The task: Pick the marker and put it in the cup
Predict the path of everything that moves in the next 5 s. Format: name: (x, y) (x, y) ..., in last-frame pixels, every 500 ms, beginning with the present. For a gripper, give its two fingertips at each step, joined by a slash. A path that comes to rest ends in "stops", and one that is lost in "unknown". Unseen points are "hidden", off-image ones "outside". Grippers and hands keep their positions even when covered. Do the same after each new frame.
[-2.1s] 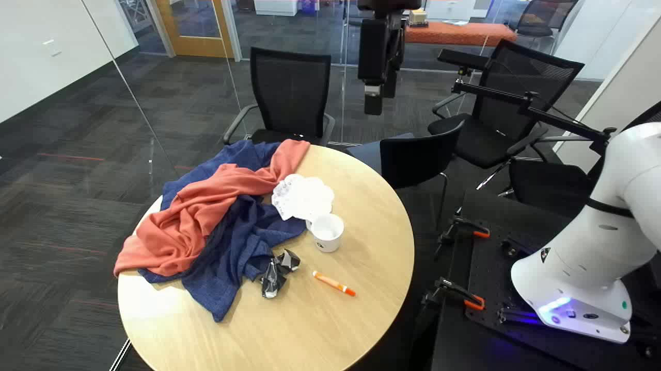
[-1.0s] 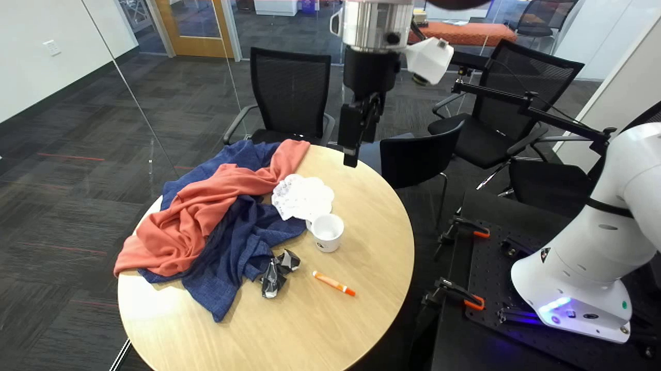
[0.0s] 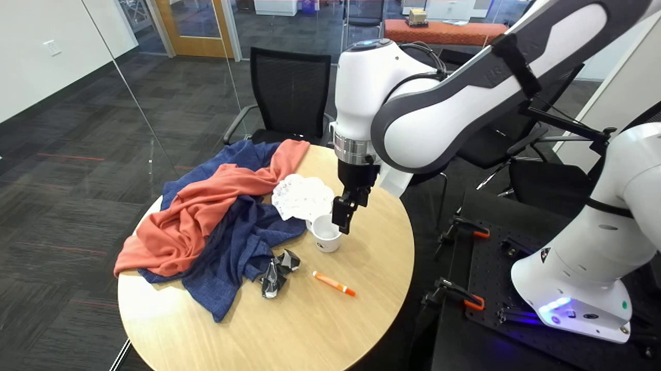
orange marker: (334, 283) (334, 283) (334, 283) (334, 283) (334, 283) (334, 283) (333, 284) (333, 284) (329, 280) (319, 268) (323, 251)
gripper: (360, 205)/(344, 230) (360, 209)/(345, 235) (356, 236)/(343, 262) (353, 252)/(341, 279) (345, 262)/(331, 288) (332, 262)/(317, 288) (328, 262)/(314, 284) (323, 269)/(318, 278) (315, 271)/(312, 276) (301, 254)/(298, 259) (303, 238)/(299, 243)

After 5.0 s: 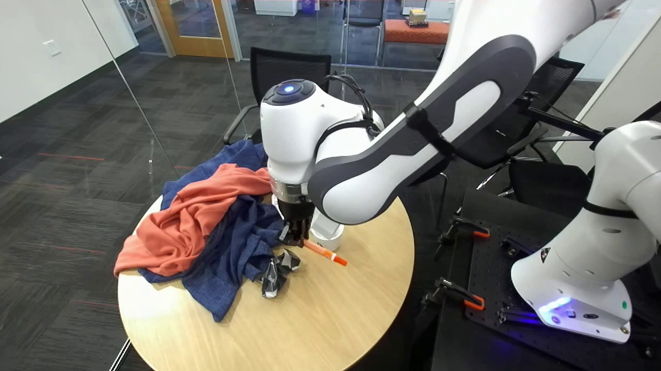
orange marker: (323, 251) (310, 240) (298, 226) (294, 213) hidden hidden hidden hidden hidden hidden hidden
gripper: (303, 238)/(299, 243) (295, 233)/(291, 238) (286, 206)/(280, 210) (286, 187)/(280, 190) (300, 178)/(294, 180) (317, 175)/(311, 176) (322, 184)/(316, 185) (322, 193)/(317, 194) (325, 203)/(320, 204) (332, 203)/(313, 207) (328, 187)/(298, 192)

